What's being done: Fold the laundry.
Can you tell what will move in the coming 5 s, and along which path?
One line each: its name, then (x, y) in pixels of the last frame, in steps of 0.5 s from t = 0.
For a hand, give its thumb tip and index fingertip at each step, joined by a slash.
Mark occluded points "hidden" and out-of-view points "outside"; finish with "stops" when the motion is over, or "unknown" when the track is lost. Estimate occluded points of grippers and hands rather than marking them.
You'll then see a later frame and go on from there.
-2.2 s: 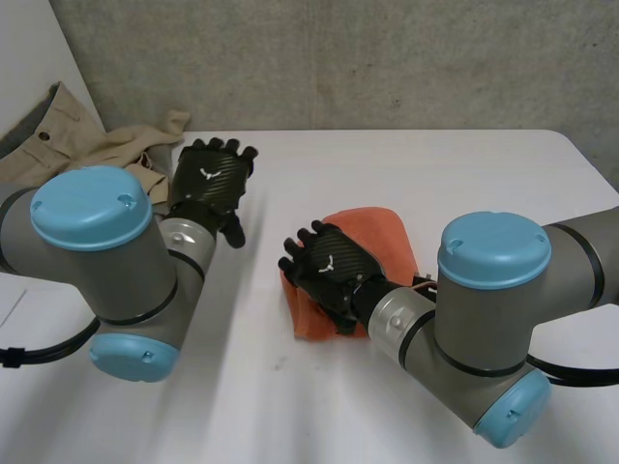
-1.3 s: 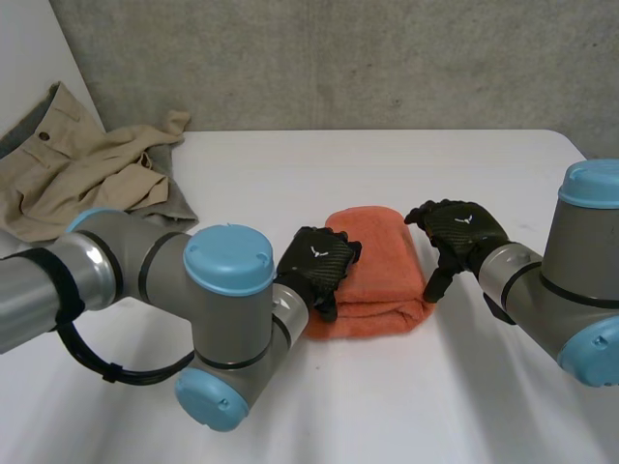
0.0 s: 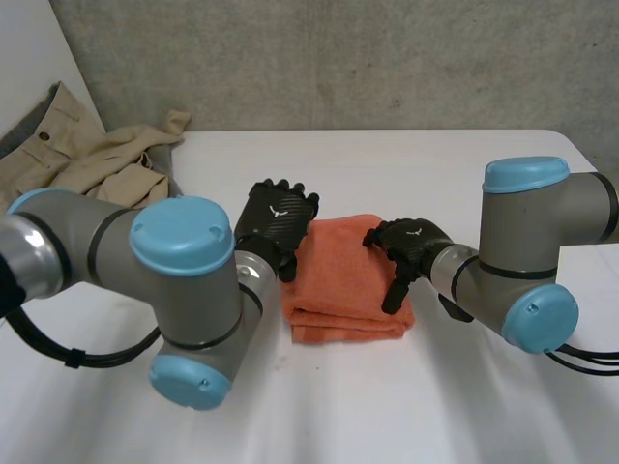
orange towel: (344, 279) (343, 280) (340, 280) (352, 267) (400, 236) (503, 215) (586, 198) stops
khaki shorts: (77, 166) (77, 166) (77, 166) (77, 166) (77, 166) (77, 166) (77, 166) (77, 166) (77, 166) (78, 164) (194, 187)
left robot hand: (287, 277)/(314, 199) (291, 307)/(316, 229) (300, 285)/(342, 200) (306, 272)/(358, 183) (307, 274)/(359, 184) (308, 278)/(361, 188) (295, 262)/(342, 172) (207, 196)/(232, 108) (95, 230)/(111, 170) (91, 213)/(99, 175) (249, 151)/(257, 130)
right robot hand: (390, 308)/(367, 242) (404, 311)/(377, 237) (394, 326)/(378, 259) (399, 298)/(391, 247) (422, 225)/(417, 196) outside outside (547, 156)/(548, 73) (386, 323)/(349, 245) (391, 334)/(354, 256) (436, 272)/(408, 191)

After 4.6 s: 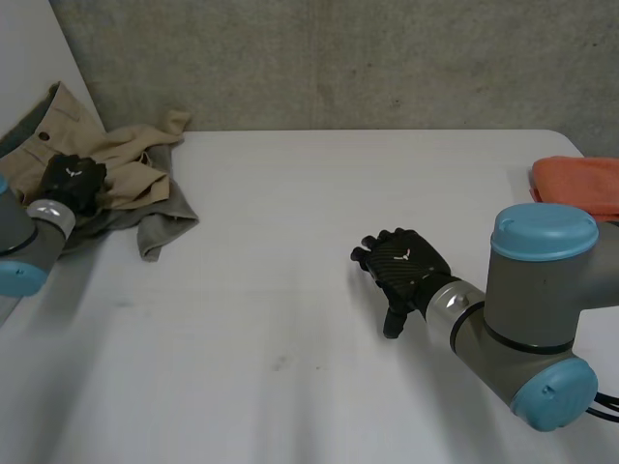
khaki shorts: (79, 162) (222, 193) (266, 236) (309, 279) (309, 266) (379, 246) (383, 252) (377, 261) (389, 266) (401, 271) (403, 275)
left robot hand: (93, 208)/(103, 180) (288, 137)/(295, 118) (254, 192)/(267, 142) (221, 247)/(238, 165) (209, 243)/(226, 155) (187, 222)/(196, 130) (185, 222)/(194, 129) (194, 229)/(205, 139) (211, 239)/(226, 156) (227, 249)/(247, 173) (228, 257)/(248, 180)
right robot hand: (391, 334)/(354, 256) (448, 256)/(422, 175) (406, 331)/(364, 248) (364, 407)/(307, 322) (348, 319)/(307, 256) (479, 196)/(461, 161) (458, 230)/(438, 163) (412, 263)/(389, 181) (396, 235)/(381, 186) (381, 208)/(372, 191) (378, 259)/(363, 226)

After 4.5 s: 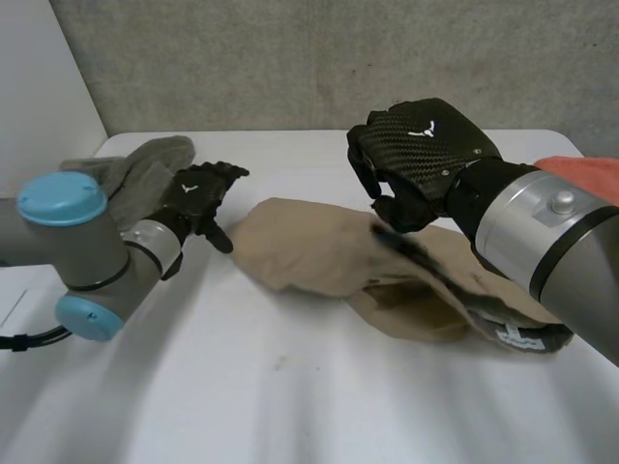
khaki shorts: (401, 271) (403, 275) (405, 280) (406, 285) (400, 271) (411, 253) (388, 237) (364, 221) (340, 205) (344, 273) (345, 296)
left robot hand: (227, 249)/(247, 173) (228, 257)/(248, 180) (228, 264)/(249, 188) (228, 272)/(250, 195) (252, 273)/(267, 219) (242, 222)/(249, 198) (240, 240)/(249, 213) (239, 257)/(250, 227) (237, 275)/(251, 242) (238, 333)/(261, 279) (252, 275)/(276, 218)
right robot hand: (381, 208)/(372, 191) (378, 259)/(363, 226) (375, 310)/(354, 261) (372, 361)/(344, 296) (400, 287)/(371, 232) (440, 220)/(418, 174) (439, 232)/(416, 189) (438, 244)/(414, 203) (437, 255)/(412, 218) (486, 352)/(442, 307) (510, 373)/(460, 325)

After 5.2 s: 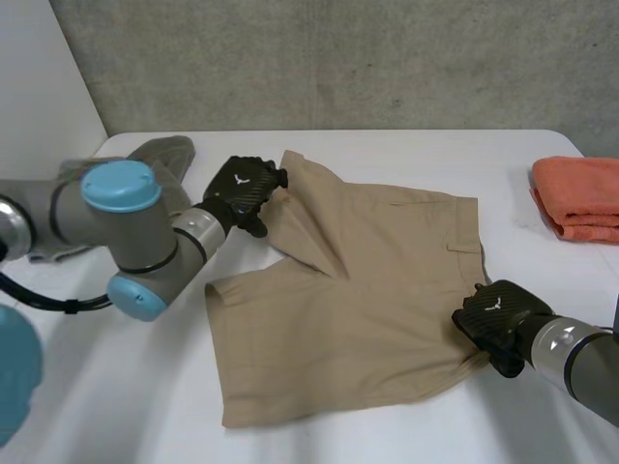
khaki shorts: (344, 296) (343, 296) (342, 296) (350, 298) (350, 298) (352, 289) (353, 280) (358, 304) (372, 249) (366, 254) (367, 254)
left robot hand: (261, 233)/(283, 184) (243, 241)/(265, 183) (225, 249)/(247, 182) (232, 418)/(255, 335) (240, 437)/(264, 363) (235, 411)/(258, 348) (230, 385)/(251, 334) (224, 319)/(247, 266) (280, 188)/(292, 155) (278, 195)/(293, 122) (261, 262)/(275, 164)
right robot hand: (508, 371)/(459, 322) (496, 366)/(451, 317) (484, 361)/(443, 311) (462, 301)/(450, 284) (513, 369)/(465, 302) (513, 363)/(470, 308) (513, 358)/(474, 314) (515, 365)/(482, 327) (481, 237)/(458, 200) (480, 239)/(462, 169) (487, 304)/(469, 236)

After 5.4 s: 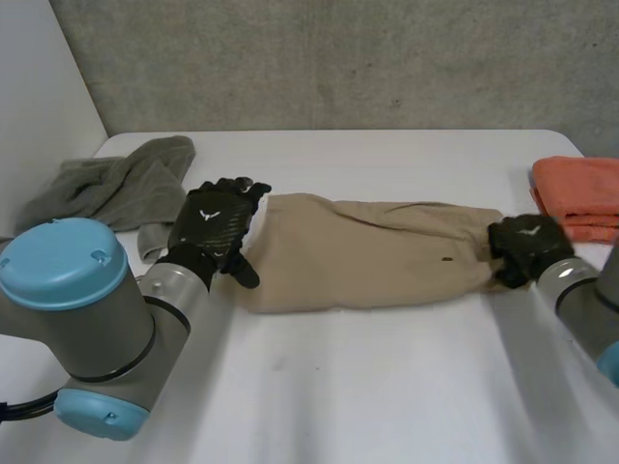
khaki shorts: (371, 253) (376, 253) (360, 269) (359, 276) (358, 272) (356, 266) (353, 260) (454, 203) (525, 191) (582, 195) (582, 195)
left robot hand: (252, 283)/(268, 188) (246, 266)/(260, 168) (298, 228)/(314, 137) (310, 274)/(323, 199) (311, 282)/(337, 200) (313, 274)/(356, 181) (315, 266)/(374, 161) (315, 265)/(378, 158) (316, 269)/(378, 162) (316, 274)/(378, 168) (317, 258)/(377, 148)
right robot hand: (503, 277)/(494, 246) (384, 257)/(358, 223) (389, 249)/(366, 174) (422, 273)/(399, 200) (419, 280)/(396, 216) (406, 280)/(384, 224) (394, 280)/(372, 232) (496, 201)/(475, 161) outside outside outside

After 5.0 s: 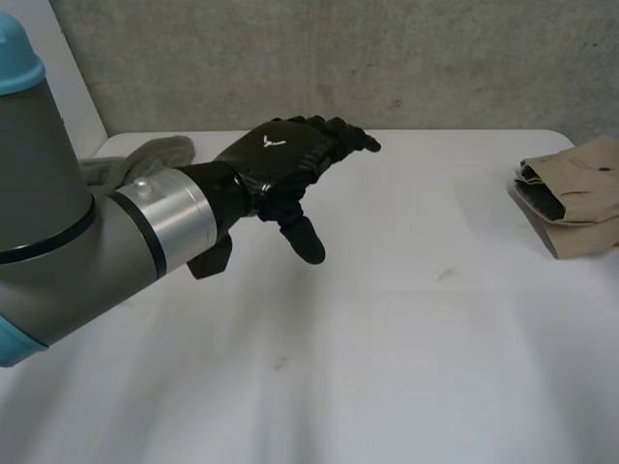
gray towel: (116, 201) (116, 201) (116, 201) (118, 199) (271, 242) (343, 290) (343, 290) (321, 259) (306, 243) (296, 236) (290, 232)
left robot hand: (317, 258)/(377, 148) (134, 198)/(149, 118) (129, 230)/(148, 173) (133, 215)/(141, 186) (354, 210)/(361, 130) (264, 270)/(283, 193) (249, 314)/(267, 257) (233, 200)/(243, 155) (223, 147)/(230, 109) (218, 135)/(225, 100) (215, 128)/(222, 95)
right robot hand: outside (449, 267)/(421, 175) (449, 305)/(417, 219) (450, 310)/(416, 225) (467, 297)/(443, 211) (477, 291)/(448, 206) (468, 355)/(432, 269) (467, 349)/(445, 263) (440, 345)/(424, 273) (396, 343)/(381, 293) (369, 342)/(355, 304)

